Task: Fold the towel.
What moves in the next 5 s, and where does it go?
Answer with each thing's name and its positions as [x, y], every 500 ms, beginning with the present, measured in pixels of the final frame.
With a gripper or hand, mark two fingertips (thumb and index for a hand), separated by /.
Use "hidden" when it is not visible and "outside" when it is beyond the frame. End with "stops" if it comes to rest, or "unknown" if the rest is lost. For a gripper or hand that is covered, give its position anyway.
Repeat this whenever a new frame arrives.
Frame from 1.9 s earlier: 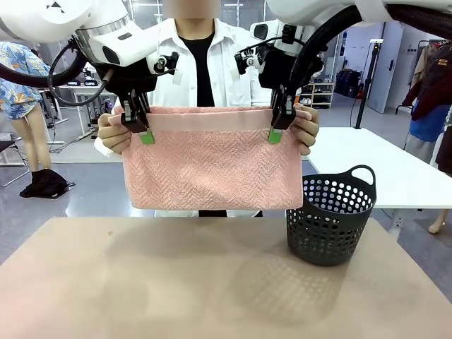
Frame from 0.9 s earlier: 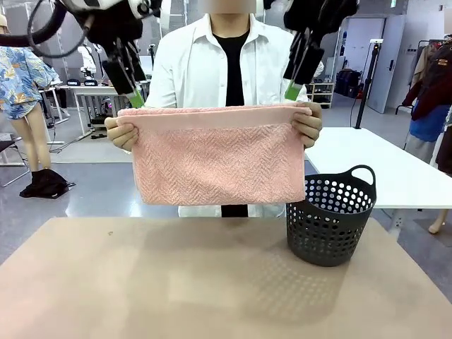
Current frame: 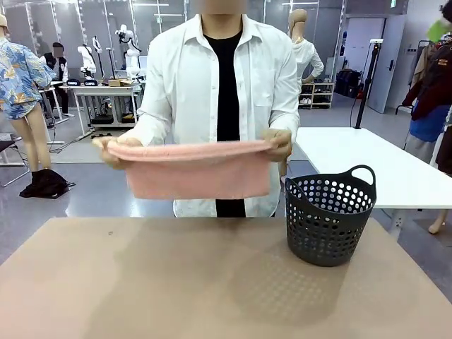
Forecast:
pink towel: [196, 170] [191, 205] [191, 254] [186, 247] [197, 246] [213, 246] [215, 251] [218, 266] [220, 273] stops
hand on the left: [117, 143]/[116, 154] [123, 191]/[119, 202] [135, 247]/[118, 257] [134, 235]/[118, 243] [162, 217]/[161, 218] [214, 211]/[216, 218] [216, 200]/[216, 209] [168, 208]/[164, 216] [158, 216]/[150, 223] [174, 217]/[167, 224] [191, 219]/[184, 226]
hand on the right: [266, 140]/[266, 150] [254, 189]/[254, 198] [249, 239]/[266, 253] [243, 236]/[257, 249] [236, 235]/[251, 248] [234, 231]/[249, 244] [238, 234]/[249, 248] [243, 242]/[258, 260] [260, 231]/[274, 246] [284, 207]/[295, 213] [308, 182]/[316, 180]
robot's right gripper: [451, 28]/[436, 36] outside stops

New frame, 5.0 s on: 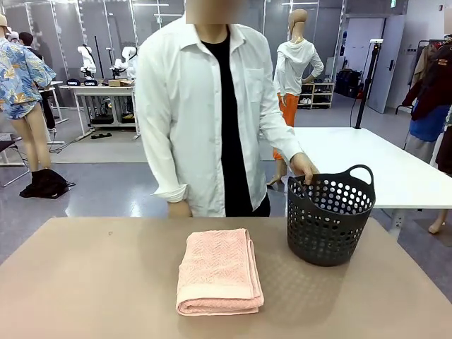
pink towel: [220, 273] [220, 273] [220, 273] [220, 273] [220, 273] [220, 273] [220, 273] [220, 273] [221, 273] [210, 271] [173, 267]
black perforated basket: [330, 218] [311, 167] [357, 133] stops
hand on the left: [191, 219]/[184, 226] [244, 210]/[237, 217] [290, 193]/[285, 202] [299, 192]/[289, 201] [305, 194]/[295, 202] [311, 193]/[302, 202] [305, 193]/[296, 202] [281, 192]/[272, 202] [236, 191]/[228, 200] [242, 184]/[234, 192] [257, 173]/[250, 180]
hand on the right: [308, 182]/[316, 180] [309, 146]/[317, 147] [332, 121]/[331, 130] [330, 119]/[331, 126] [333, 117]/[329, 136] outside outside outside outside outside outside
robot's left gripper: outside outside [26, 119]/[1, 115] [98, 189]/[71, 190] [161, 229]/[135, 235] [189, 239]/[165, 249] [198, 248]/[177, 260] [203, 259]/[184, 271] [208, 259]/[196, 270] [202, 257]/[198, 261] [163, 253]/[160, 255]

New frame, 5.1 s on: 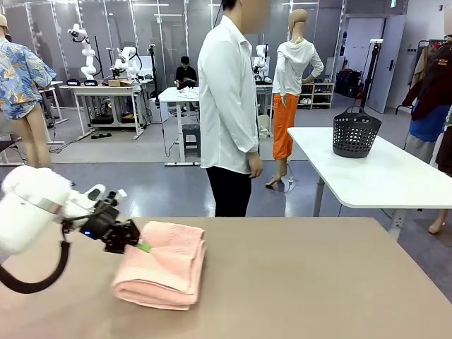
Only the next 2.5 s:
pink towel: [162, 266] [90, 274] [54, 268] [49, 268] [45, 273] [44, 274]
hand on the left: [261, 170]/[255, 177] [256, 175]/[249, 183] [264, 179]/[256, 187] [270, 182]/[263, 189] [272, 183]/[265, 190] [274, 184]/[266, 190]
robot's left gripper: [151, 252]/[148, 254] [81, 257]/[79, 259] [45, 249]/[37, 254] [38, 241]/[22, 248] [28, 225]/outside [27, 222]/outside

